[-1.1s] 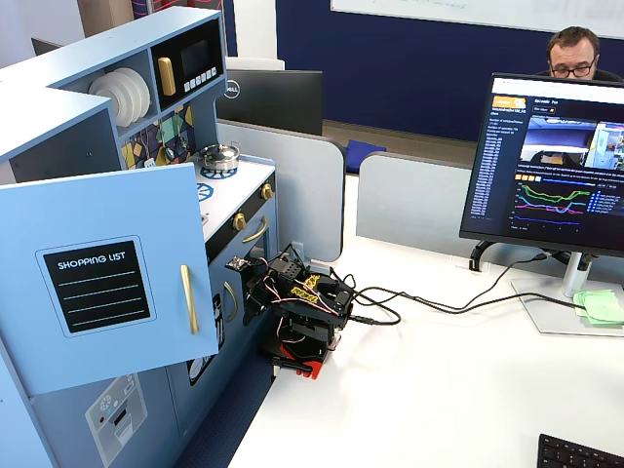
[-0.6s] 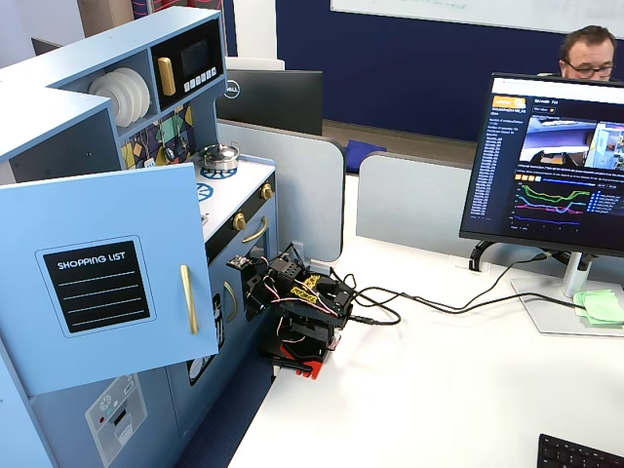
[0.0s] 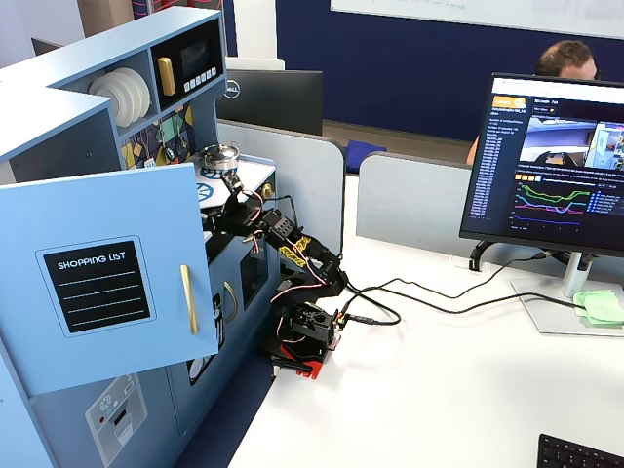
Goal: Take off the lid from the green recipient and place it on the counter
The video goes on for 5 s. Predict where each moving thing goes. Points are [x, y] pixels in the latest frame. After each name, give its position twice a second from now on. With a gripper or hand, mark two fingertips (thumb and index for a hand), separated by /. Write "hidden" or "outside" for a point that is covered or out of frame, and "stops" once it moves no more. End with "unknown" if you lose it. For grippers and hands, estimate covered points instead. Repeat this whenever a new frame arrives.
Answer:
green lid: hidden hidden hidden hidden hidden hidden [178, 151] [201, 172] [202, 179] [203, 186] [205, 193]
black robot gripper: [185, 235]/[186, 229] [176, 213]/[181, 199] [174, 208]/[180, 196] [172, 203]/[178, 192] [170, 199]/[176, 189] [171, 189]/[176, 181] [190, 162]/[198, 155] [206, 178]/[215, 173] [205, 187]/[215, 181] [204, 195]/[216, 189] [203, 204]/[216, 197]
human hand: outside outside outside outside [618, 385]/[615, 375] outside outside [611, 366]/[602, 348] outside outside outside

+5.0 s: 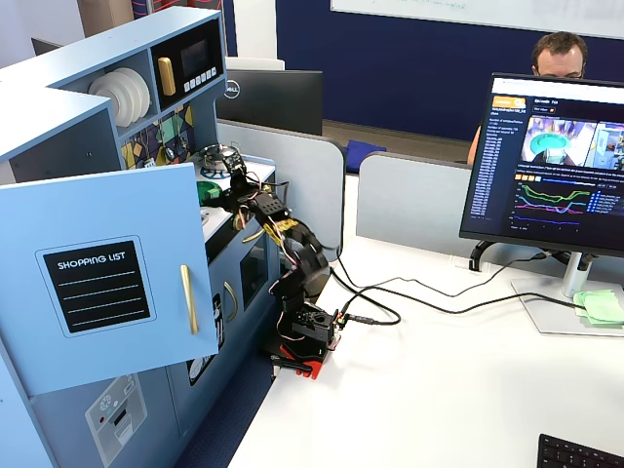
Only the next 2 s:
black robot gripper: [203, 204]/[216, 197] [219, 272]/[231, 266] [238, 316]/[244, 312] [250, 320]/[248, 316] [249, 319]/[247, 316]

